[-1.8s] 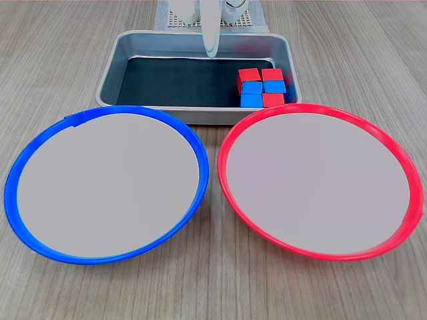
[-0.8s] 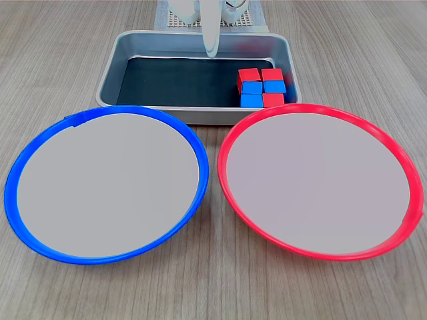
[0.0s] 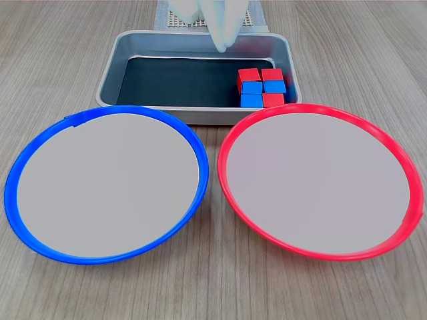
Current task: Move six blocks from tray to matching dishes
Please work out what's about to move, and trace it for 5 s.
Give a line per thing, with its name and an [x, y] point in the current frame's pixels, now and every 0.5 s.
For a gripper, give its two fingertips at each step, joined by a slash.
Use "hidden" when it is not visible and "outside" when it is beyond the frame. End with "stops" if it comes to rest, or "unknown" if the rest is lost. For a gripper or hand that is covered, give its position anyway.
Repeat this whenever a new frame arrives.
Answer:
blue block: [251, 106] [245, 100] [239, 94] [235, 90] [233, 88] [230, 87] [215, 79] [148, 114] [113, 182] [116, 209] [116, 209]
blue block: [251, 94] [247, 87] [243, 81] [242, 78] [242, 77] [242, 76] [242, 74] stops
blue block: [273, 93] [271, 89] [270, 84] stops
red block: [272, 106] [268, 101] [264, 96] [262, 94] stops
red block: [249, 82] [247, 76] [244, 69] [244, 66] [244, 65] [244, 64] [245, 62] stops
red block: [271, 81] [270, 76] [269, 71] stops
white robot gripper: [222, 51]/[228, 46] [227, 72]/[235, 68] [233, 92]/[242, 90] [230, 97]/[245, 95] [222, 91]/[245, 90] [215, 84]/[245, 85] [200, 78]/[230, 81] [138, 108]/[158, 124] [125, 105]/[139, 116] [189, 79]/[219, 84] [238, 80]/[279, 86]

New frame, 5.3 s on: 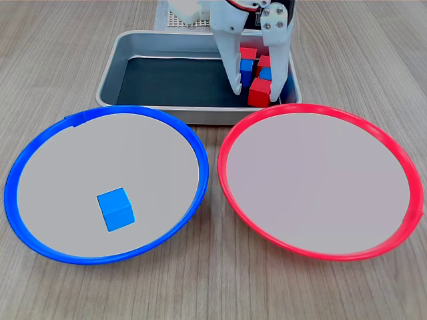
blue block: [242, 72] [242, 72] [242, 72] [242, 72] [242, 72] [242, 72] [242, 72] [220, 62] [144, 123] [129, 175] [129, 183]
red block: [260, 93] [287, 118] [313, 150] [328, 196] stops
white robot gripper: [238, 94]/[273, 101] [267, 119]/[302, 130] [280, 125]/[311, 137] [233, 69]/[250, 72] [223, 62]/[249, 65] [223, 63]/[254, 66] [223, 70]/[255, 72] [205, 59]/[234, 66] [134, 114]/[156, 131] [178, 91]/[190, 97] [213, 80]/[220, 88]

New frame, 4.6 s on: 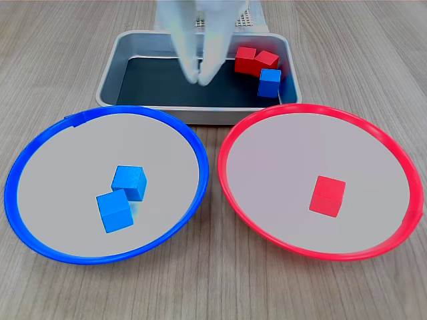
blue block: [129, 183] [129, 183] [129, 183] [129, 183] [128, 186] [127, 189] [124, 194] stops
blue block: [270, 83] [270, 84] [270, 84] [270, 84] [215, 117] [160, 150] [129, 169] [125, 171] stops
red block: [245, 61] [245, 60] [244, 60] [244, 60] [244, 60] [244, 60] [244, 60] [244, 60] [244, 60] [242, 64] [232, 77]
white robot gripper: [193, 82]/[203, 85] [218, 80]/[225, 88] [243, 77]/[247, 92] [268, 75]/[269, 95] [208, 93]/[205, 110] [147, 111]/[142, 125] [162, 85]/[162, 91] [221, 37]/[233, 37] [233, 42]/[260, 44] [228, 54]/[255, 54] [217, 70]/[245, 71]

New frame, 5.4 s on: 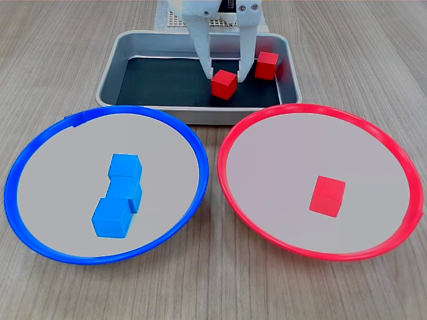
red block: [328, 196] [328, 196] [328, 196] [327, 197] [326, 201] [326, 201] [326, 201] [326, 201] [328, 202] [332, 204] [332, 204]
red block: [224, 85] [222, 83] [237, 91] [309, 135] [316, 176] [316, 176] [316, 176] [316, 176] [321, 175] [327, 174] [328, 174]
red block: [266, 65] [266, 65] [266, 65] [266, 65] [266, 65] [266, 65] [266, 65] [267, 63] [271, 117] [277, 184] [285, 199]
white robot gripper: [209, 79]/[240, 82] [208, 80]/[236, 84] [224, 87]/[251, 95] [284, 105]/[312, 120] [252, 59]/[263, 60] [258, 39]/[263, 41] [270, 48]/[269, 58] [267, 55]/[265, 70] [276, 89]/[281, 107] [288, 130]/[301, 150] [230, 20]/[238, 16]

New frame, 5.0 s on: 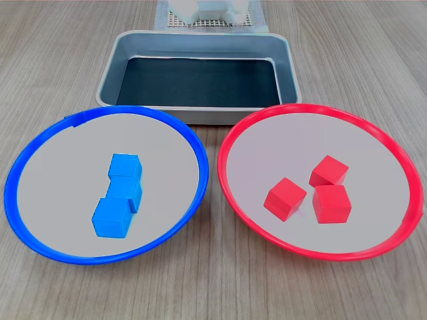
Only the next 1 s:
white robot gripper: [230, 20]/[238, 16] [219, 57]/[218, 53] [220, 57]/[219, 52]

